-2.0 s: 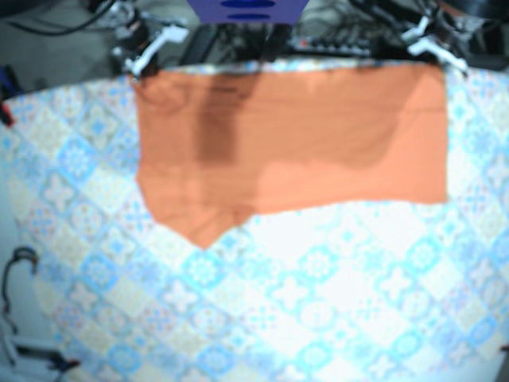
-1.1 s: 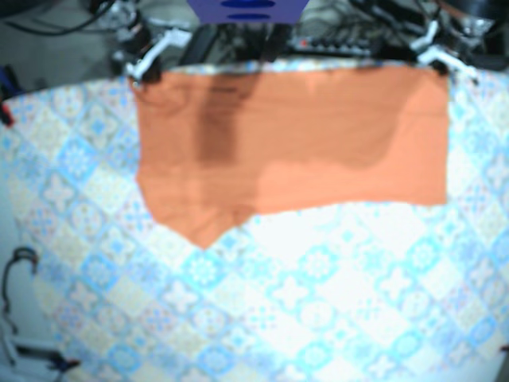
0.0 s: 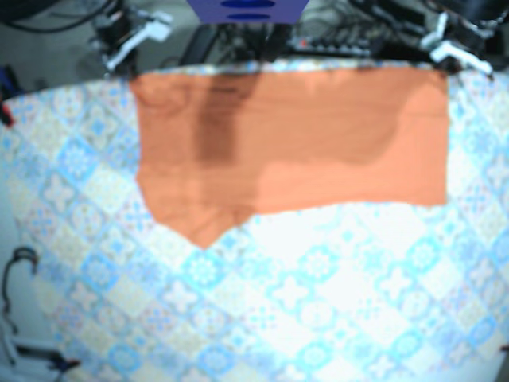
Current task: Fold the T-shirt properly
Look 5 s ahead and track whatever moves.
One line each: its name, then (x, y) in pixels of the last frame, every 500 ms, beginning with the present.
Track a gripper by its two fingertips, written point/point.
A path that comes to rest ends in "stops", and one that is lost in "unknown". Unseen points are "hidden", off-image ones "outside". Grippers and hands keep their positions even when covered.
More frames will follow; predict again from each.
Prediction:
robot's left gripper: (459, 74)/(455, 67) (474, 96)/(467, 90) (473, 111)/(465, 108) (463, 145)/(456, 145) (454, 128)/(450, 132) (458, 145)/(456, 149) (443, 164)/(441, 168) (450, 186)/(442, 195) (455, 182)/(449, 194) (471, 183)/(465, 196) (464, 190)/(457, 203)
robot's right gripper: (125, 72)/(122, 82) (87, 117)/(82, 127) (80, 164)/(69, 172) (105, 183)/(92, 185) (141, 181)/(129, 182) (185, 191)/(174, 193) (189, 204)/(178, 205) (208, 208)/(197, 210) stops

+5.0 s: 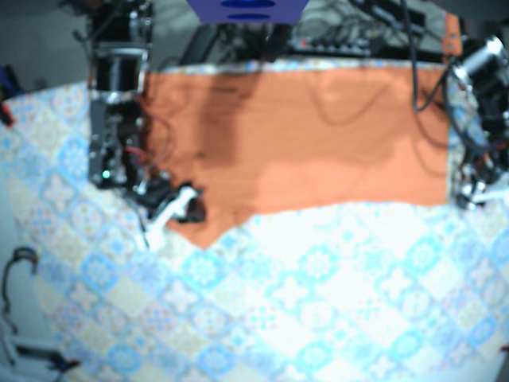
robot's left gripper: (464, 190)/(457, 203) (445, 188)/(439, 201) (443, 189)/(436, 201) (432, 194)/(428, 199) (431, 189)/(430, 190) stops
robot's right gripper: (207, 208)/(197, 208) (207, 208)/(196, 208) (207, 208)/(196, 208) (207, 207)/(196, 208) (209, 220)/(195, 221) (211, 230)/(191, 226) (198, 242)/(178, 240) (182, 226)/(162, 223) (194, 222)/(175, 218) (197, 214)/(189, 214) (196, 211)/(195, 211)

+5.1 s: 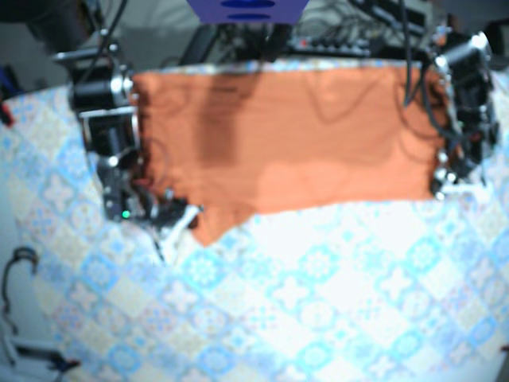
orange T-shirt: (283, 143) (282, 142) (283, 137) (284, 132) (286, 125) (286, 117) (284, 114) stops
robot's left gripper: (431, 186)/(431, 187) (437, 173)/(437, 174) (439, 175)/(439, 175) (442, 170)/(441, 170) (442, 163)/(442, 164) (439, 149)/(438, 149) (431, 135)/(430, 135) (431, 127)/(430, 127) (429, 124)/(428, 125) (431, 121)/(426, 123) (440, 114)/(433, 117)
robot's right gripper: (198, 211)/(198, 211) (189, 212)/(188, 212) (165, 205)/(164, 205) (167, 188)/(166, 188) (168, 174)/(167, 174) (160, 156)/(159, 156) (161, 145)/(160, 145) (162, 137)/(161, 138) (165, 120)/(160, 121) (173, 120)/(154, 124) (150, 125)/(129, 129)

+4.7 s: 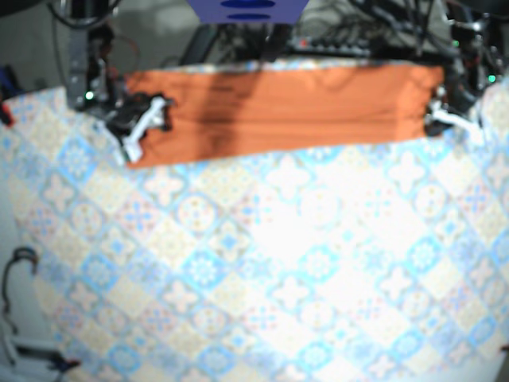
robot's left gripper: (431, 120)/(425, 123) (440, 114)/(433, 117) (440, 113)/(432, 117) (446, 112)/(433, 119) (467, 108)/(452, 115) (471, 112)/(456, 118) (460, 105)/(445, 108) (472, 89)/(458, 93) (441, 93)/(425, 91) (459, 98)/(433, 91) (457, 88)/(433, 88)
robot's right gripper: (172, 119)/(151, 125) (142, 124)/(121, 128) (138, 131)/(116, 134) (138, 131)/(116, 135) (141, 131)/(119, 134) (139, 136)/(116, 141) (123, 135)/(100, 138) stops

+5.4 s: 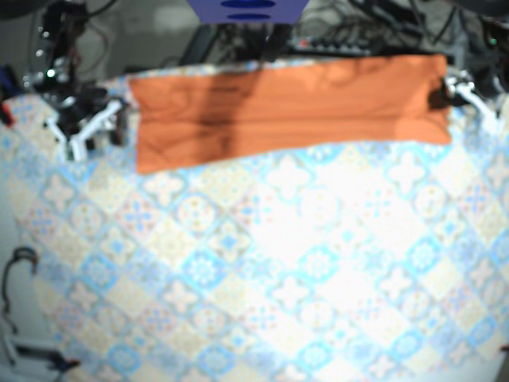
orange T-shirt: (289, 110) (289, 110) (289, 110) (289, 110) (289, 109) (289, 108) (273, 111) (256, 114) (240, 117) (232, 116) (227, 116)
robot's left gripper: (454, 93)/(431, 93) (449, 101)/(425, 103) (446, 104)/(422, 106) (438, 102)/(423, 103) (436, 97)/(427, 97) (431, 96)/(429, 96) (393, 99)/(391, 98) (352, 103)/(350, 101) (323, 119)/(321, 117) (297, 117)/(296, 115) (280, 112)/(279, 110)
robot's right gripper: (124, 135)/(101, 138) (124, 135)/(101, 138) (124, 135)/(101, 138) (124, 135)/(101, 138) (130, 133)/(108, 136) (131, 133)/(108, 135) (132, 132)/(109, 135) (131, 132)/(109, 135) (132, 132)/(109, 135) (132, 132)/(109, 135) (137, 130)/(114, 132)

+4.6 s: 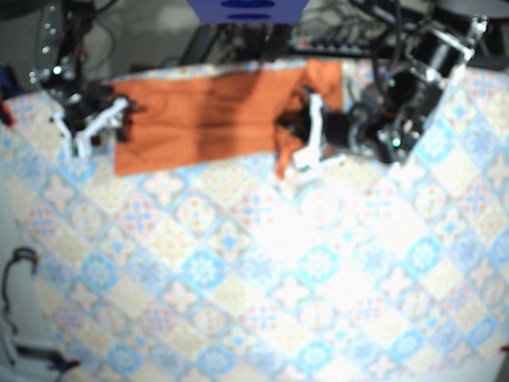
robot's left gripper: (293, 116)/(292, 113) (278, 113)/(277, 110) (262, 121)/(261, 118) (260, 122)/(259, 120) (261, 129)/(252, 113) (269, 136)/(255, 109) (300, 159)/(282, 131) (326, 156)/(307, 132) (329, 149)/(310, 126) (328, 149)/(309, 126) (334, 150)/(315, 127)
robot's right gripper: (131, 132)/(108, 134) (136, 131)/(113, 133) (136, 131)/(114, 133) (136, 130)/(114, 132) (136, 130)/(114, 132) (140, 130)/(117, 131) (125, 143)/(114, 136) (141, 135)/(131, 123) (133, 138)/(122, 125) (132, 140)/(120, 127) (162, 135)/(148, 125)

